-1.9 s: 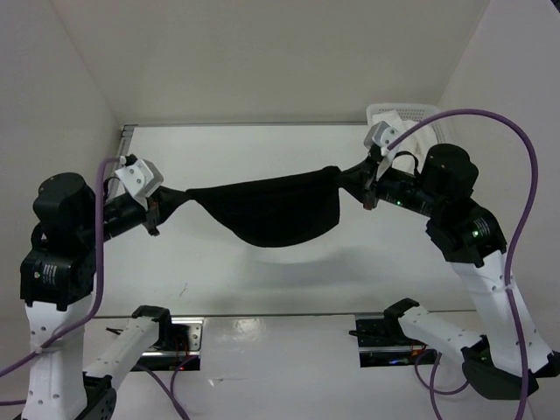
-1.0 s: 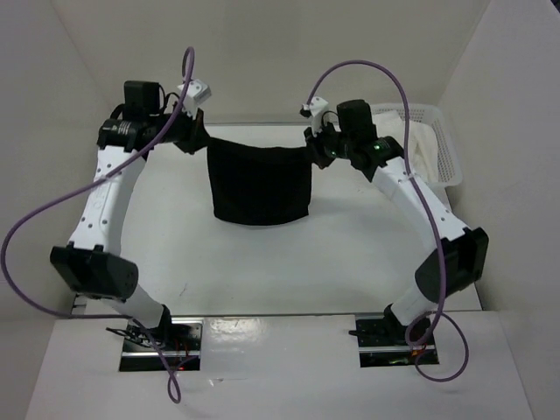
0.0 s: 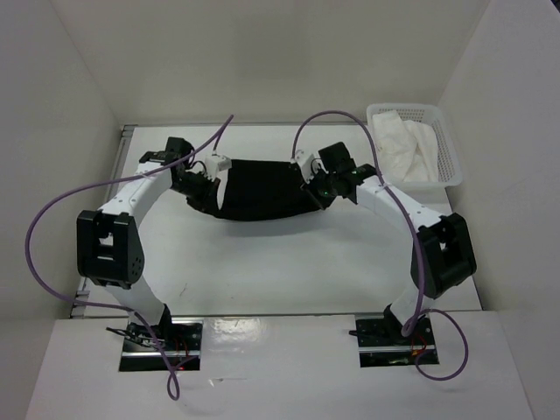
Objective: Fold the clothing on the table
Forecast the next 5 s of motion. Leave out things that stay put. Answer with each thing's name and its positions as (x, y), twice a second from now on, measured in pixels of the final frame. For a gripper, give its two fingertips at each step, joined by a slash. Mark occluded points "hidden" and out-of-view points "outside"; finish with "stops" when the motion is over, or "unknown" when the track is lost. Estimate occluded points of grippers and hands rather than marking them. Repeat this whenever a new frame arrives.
black cloth garment: (264, 191) (262, 204) (261, 215) (261, 215) (261, 214) (262, 212) stops
robot's left gripper: (219, 214)/(219, 214) (213, 225)/(216, 230) (212, 208)/(223, 221) (220, 203)/(235, 209) (220, 207)/(237, 210) (215, 210)/(233, 213) (209, 182)/(228, 185) (211, 177)/(221, 177) (212, 161)/(221, 162) (214, 165)/(223, 165) (216, 166)/(223, 167)
robot's right gripper: (312, 202)/(312, 202) (302, 254)/(306, 234) (297, 247)/(305, 225) (296, 237)/(312, 217) (298, 230)/(316, 213) (299, 218)/(317, 201) (297, 207)/(316, 190) (296, 194)/(315, 181) (299, 182)/(318, 172) stops

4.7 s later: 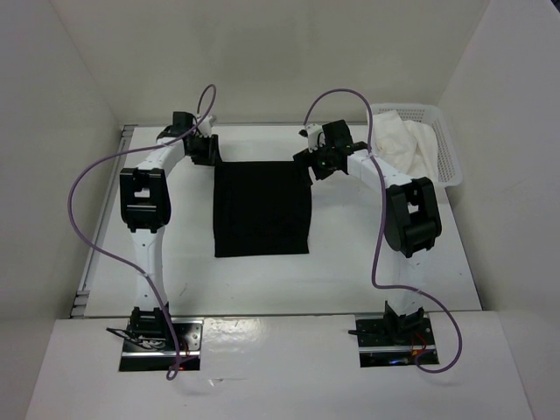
robot's left gripper: (214, 164)/(223, 165) (217, 167)/(221, 167) (220, 168)/(220, 168) (220, 168)/(220, 168) (220, 168)/(220, 168) (220, 168)/(220, 168) (219, 168)/(219, 168) (219, 169)/(219, 169) (219, 169)/(219, 169) (218, 167)/(218, 167) (222, 154)/(222, 154)
robot's right gripper: (299, 183)/(317, 172) (299, 183)/(317, 172) (303, 173)/(321, 165) (298, 167)/(316, 161) (297, 165)/(315, 159) (298, 166)/(313, 161) (297, 166)/(310, 161) (295, 168)/(303, 165) (297, 167)/(297, 167) (302, 169)/(302, 169) (307, 156)/(307, 156)

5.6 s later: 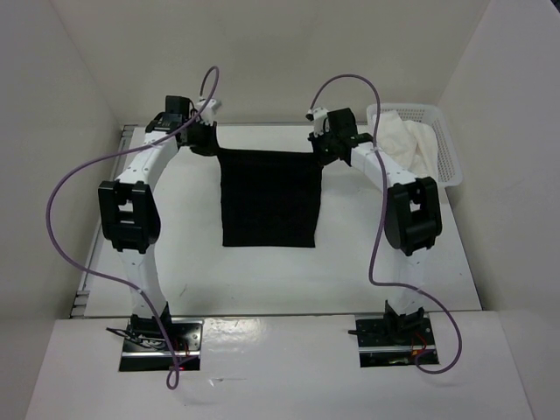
black cloth garment: (270, 198) (273, 204) (273, 211) (273, 219) (272, 222) (272, 222) (272, 222) (272, 222) (272, 222) (272, 223) (269, 227)
robot's left gripper: (220, 152)/(220, 152) (218, 169)/(218, 169) (217, 183)/(217, 183) (221, 199)/(221, 199) (213, 204)/(221, 210) (202, 195)/(215, 203) (183, 192)/(209, 201) stops
robot's right gripper: (315, 159)/(315, 159) (318, 159)/(318, 159) (316, 183)/(316, 183) (319, 193)/(319, 193) (313, 226)/(319, 214) (309, 216)/(316, 203) (300, 219)/(308, 206) (292, 220)/(299, 207) (282, 223)/(288, 210) (281, 234)/(286, 221) (275, 247)/(278, 234)

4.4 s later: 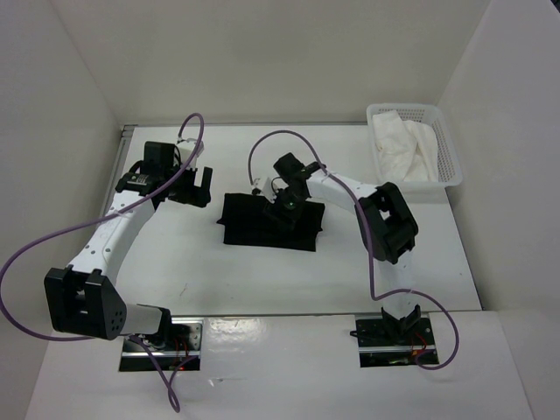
black cloth garment: (272, 222) (269, 226) (267, 230) (264, 234) stops
robot's right gripper: (281, 232)/(286, 219) (276, 247)/(279, 233) (269, 255)/(271, 241) (263, 282)/(262, 269) (265, 245)/(269, 223) (269, 252)/(274, 229) (270, 247)/(276, 224) (267, 249)/(272, 227) (266, 255)/(270, 234) (261, 276)/(261, 255) (258, 272)/(257, 250)

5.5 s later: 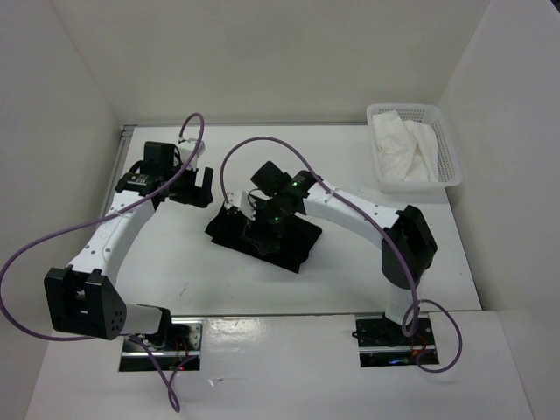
robot's right gripper: (261, 253)/(263, 228) (266, 255)/(270, 231) (270, 259)/(275, 236) (273, 269)/(276, 247) (274, 273)/(276, 252) (274, 275)/(275, 255) (279, 282)/(279, 261) (283, 282)/(282, 260) (289, 289)/(289, 269) (291, 293)/(290, 272) (294, 292)/(296, 271)

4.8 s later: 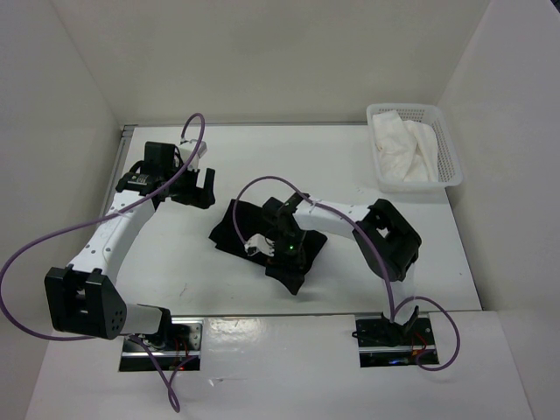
black cloth garment: (269, 241) (268, 235) (261, 223) (260, 219) stops
robot's left gripper: (188, 192)/(214, 200) (189, 192)/(215, 200) (189, 192)/(215, 200) (190, 195)/(215, 202) (191, 209)/(213, 214) (202, 204)/(212, 206) (226, 205)/(232, 210) (227, 217)/(230, 220) (225, 225)/(227, 223) (212, 182)/(217, 190) (203, 215)/(211, 216)
robot's right gripper: (293, 294)/(293, 273) (296, 284)/(300, 261) (293, 252)/(299, 228) (292, 236)/(300, 212) (295, 222)/(306, 199) (304, 216)/(317, 193) (303, 220)/(317, 197) (303, 222)/(317, 200) (303, 224)/(316, 202) stops

